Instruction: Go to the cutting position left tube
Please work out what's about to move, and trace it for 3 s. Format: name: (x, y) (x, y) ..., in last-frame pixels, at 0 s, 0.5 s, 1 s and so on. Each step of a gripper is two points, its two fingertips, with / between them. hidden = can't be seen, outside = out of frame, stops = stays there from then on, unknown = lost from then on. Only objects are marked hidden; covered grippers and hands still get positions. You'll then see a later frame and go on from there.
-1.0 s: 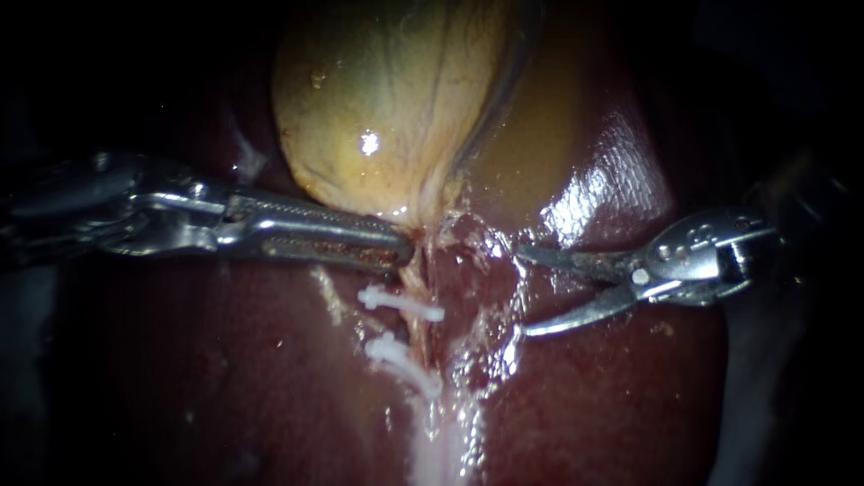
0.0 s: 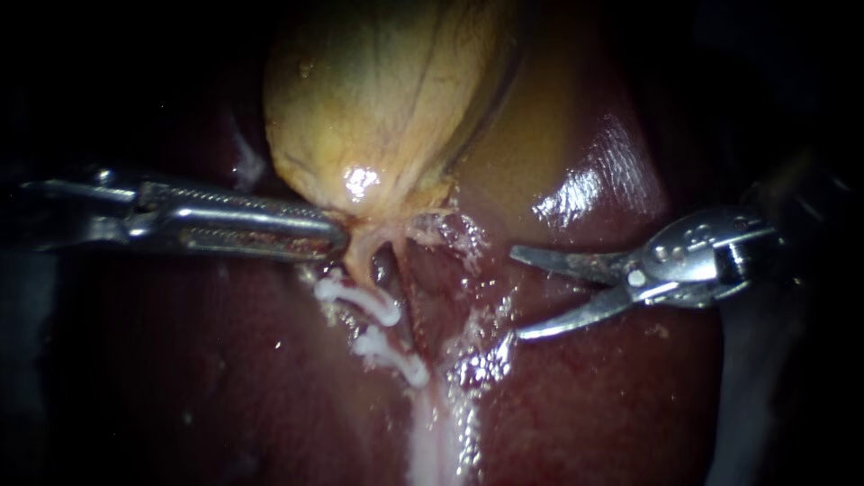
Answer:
right gripper: (510, 251)/(516, 335) (455, 271)/(459, 354) (394, 304)/(396, 382) (367, 306)/(367, 382) (335, 308)/(323, 372) (314, 303)/(289, 363) (311, 300)/(278, 360)

